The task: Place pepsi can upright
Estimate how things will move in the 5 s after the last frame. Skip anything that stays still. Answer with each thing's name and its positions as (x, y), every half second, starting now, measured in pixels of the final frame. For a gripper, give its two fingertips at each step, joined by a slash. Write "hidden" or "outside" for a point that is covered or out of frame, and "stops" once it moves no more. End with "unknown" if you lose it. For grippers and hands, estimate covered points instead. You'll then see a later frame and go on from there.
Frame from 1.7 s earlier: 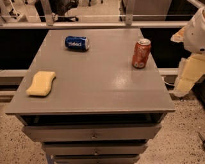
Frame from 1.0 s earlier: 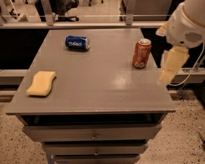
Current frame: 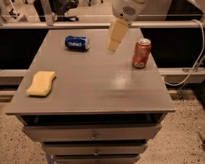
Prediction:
blue pepsi can: (77, 43) (77, 43) (77, 43) (77, 43) (77, 43) (77, 43) (77, 44) (78, 40) (79, 29) (80, 21) (82, 18)
robot gripper with yellow fingers: (110, 52)/(115, 17) (92, 50)/(98, 17) (75, 48)/(83, 19) (62, 48)/(70, 22) (61, 52)/(69, 27) (63, 54)/(69, 32) (68, 52)/(70, 36) (70, 45)/(72, 34) (69, 34)/(71, 23) (68, 24)/(71, 13) (68, 19)/(72, 9)

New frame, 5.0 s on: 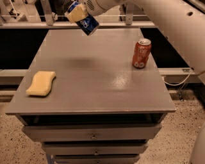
blue pepsi can: (82, 18) (79, 19) (73, 24) (66, 32) (64, 37) (65, 40) (66, 44) (69, 48) (72, 51) (74, 53) (75, 53)
robot gripper with yellow fingers: (68, 19)/(72, 9) (65, 20)/(70, 10) (59, 24)/(65, 14) (53, 30)/(60, 21) (51, 34)/(59, 26) (52, 38)/(60, 30) (54, 42)/(62, 33) (57, 46)/(64, 37) (60, 49)/(68, 39) (63, 51)/(71, 41) (64, 56)/(80, 43)

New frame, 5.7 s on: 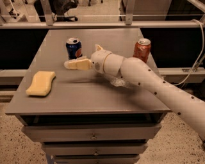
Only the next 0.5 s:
robot gripper with yellow fingers: (66, 65)/(96, 46) (71, 54)/(104, 35)

